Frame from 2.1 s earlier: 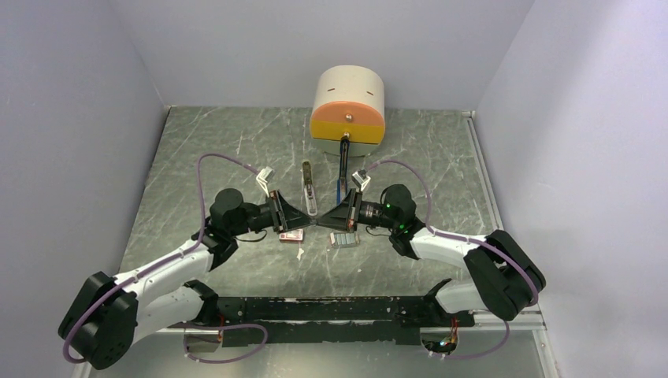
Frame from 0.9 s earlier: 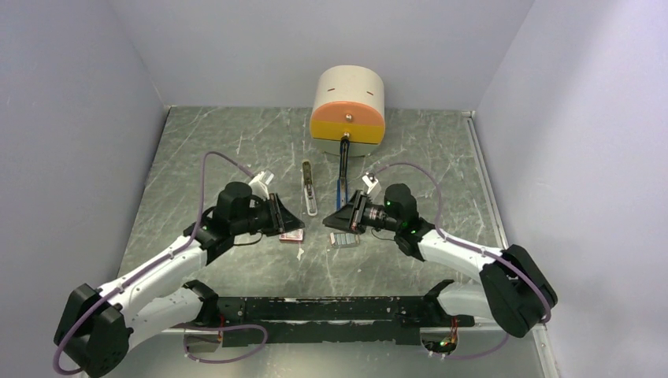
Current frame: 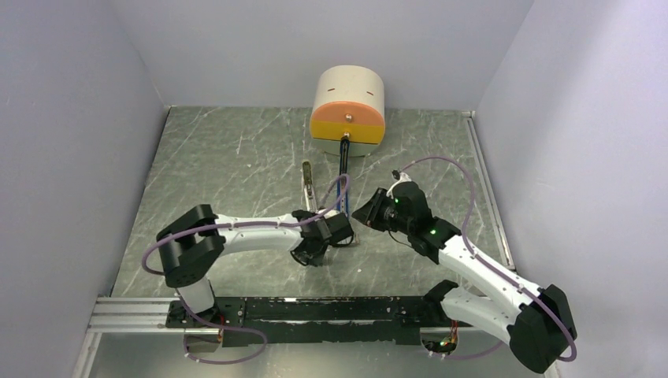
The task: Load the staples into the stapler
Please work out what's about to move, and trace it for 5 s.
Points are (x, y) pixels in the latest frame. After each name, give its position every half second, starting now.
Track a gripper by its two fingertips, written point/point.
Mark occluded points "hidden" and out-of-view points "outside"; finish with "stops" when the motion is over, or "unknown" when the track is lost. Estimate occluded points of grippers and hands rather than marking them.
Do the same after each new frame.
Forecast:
robot's left gripper: (307, 259)/(312, 261) (307, 259)/(320, 265) (285, 220)/(304, 220) (241, 198)/(262, 192) (235, 204)/(257, 199) (234, 206)/(255, 200) (234, 206)/(256, 201) (235, 207)/(256, 201) (235, 206)/(257, 201) (253, 213)/(274, 210) (256, 220)/(273, 214)
robot's right gripper: (354, 214)/(357, 215) (360, 217)/(363, 218) (334, 242)/(346, 242) (310, 258)/(327, 258) (311, 259)/(320, 260) (309, 258)/(317, 259) (310, 260)/(317, 261) (312, 261)/(316, 261) (313, 229)/(316, 229) (315, 202)/(318, 201) (311, 196)/(314, 195)

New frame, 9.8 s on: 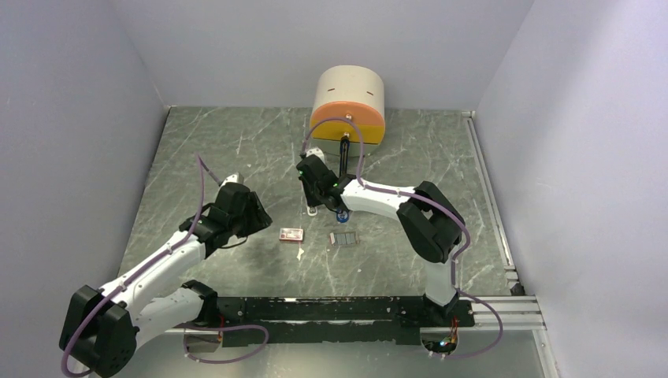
robot's left gripper: (256, 225)/(270, 219) (256, 225)/(270, 219) (256, 225)/(270, 219) (255, 225)/(270, 219) (255, 225)/(270, 219) (256, 226)/(274, 219) (256, 230)/(278, 220) (260, 231)/(283, 220) (283, 219)/(295, 213) (305, 213)/(309, 210) (311, 211)/(312, 210)
robot's right gripper: (309, 198)/(312, 197) (309, 198)/(312, 198) (310, 199)/(313, 198) (309, 200)/(314, 199) (308, 198)/(314, 197) (300, 175)/(319, 171) (290, 160)/(311, 155) (301, 165)/(309, 163) (304, 168)/(312, 166) (304, 171)/(312, 169) (307, 176)/(315, 174)

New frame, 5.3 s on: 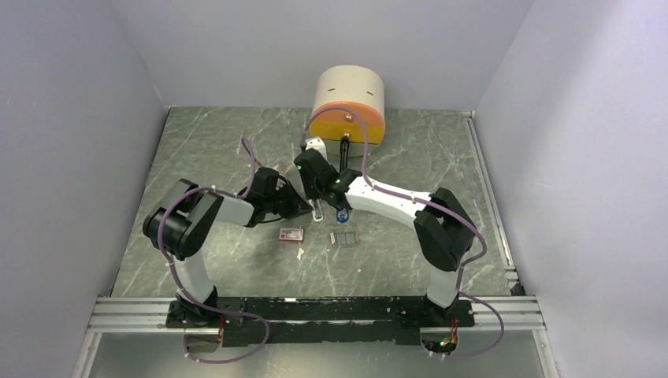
blue stapler: (342, 181) (342, 181) (342, 181) (342, 181) (342, 181) (342, 181) (342, 181) (343, 184) (345, 193) stops
robot's left gripper: (312, 211)/(312, 210) (313, 209)/(314, 209) (312, 207)/(313, 207) (304, 208)/(306, 207) (284, 214)/(293, 211) (269, 209)/(292, 201) (270, 215)/(292, 208) (288, 214)/(306, 208) (329, 193)/(337, 191) (337, 206)/(345, 204) (343, 207)/(347, 206)
robot's right gripper: (309, 189)/(317, 186) (315, 204)/(323, 202) (315, 214)/(323, 212) (314, 214)/(323, 212) (313, 187)/(331, 183) (331, 147)/(357, 146) (339, 139)/(354, 138) (344, 142)/(352, 142) (344, 156)/(353, 155) (344, 164)/(352, 164) (346, 179)/(354, 179)

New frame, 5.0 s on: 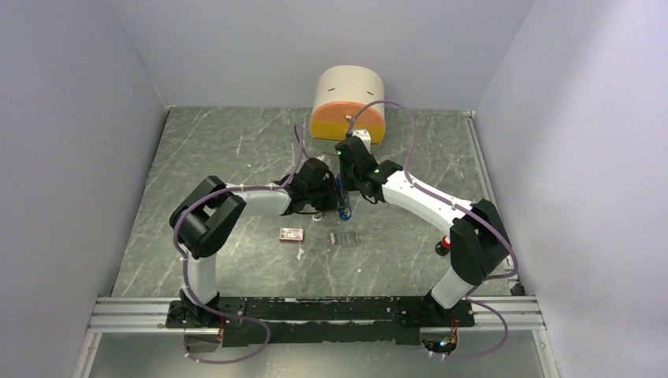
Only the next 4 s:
robot's left gripper: (342, 207)/(347, 206) (340, 207)/(346, 206) (335, 211)/(341, 210) (334, 210)/(340, 209) (327, 209)/(333, 207) (307, 206)/(319, 204) (270, 201)/(295, 201) (204, 173)/(238, 173) (164, 178)/(201, 177)
robot's right gripper: (346, 181)/(354, 180) (346, 189)/(354, 188) (346, 195)/(354, 194) (346, 208)/(354, 207) (342, 203)/(349, 203) (335, 189)/(350, 188) (354, 182)/(379, 180) (406, 161)/(442, 165) (416, 156)/(453, 161)

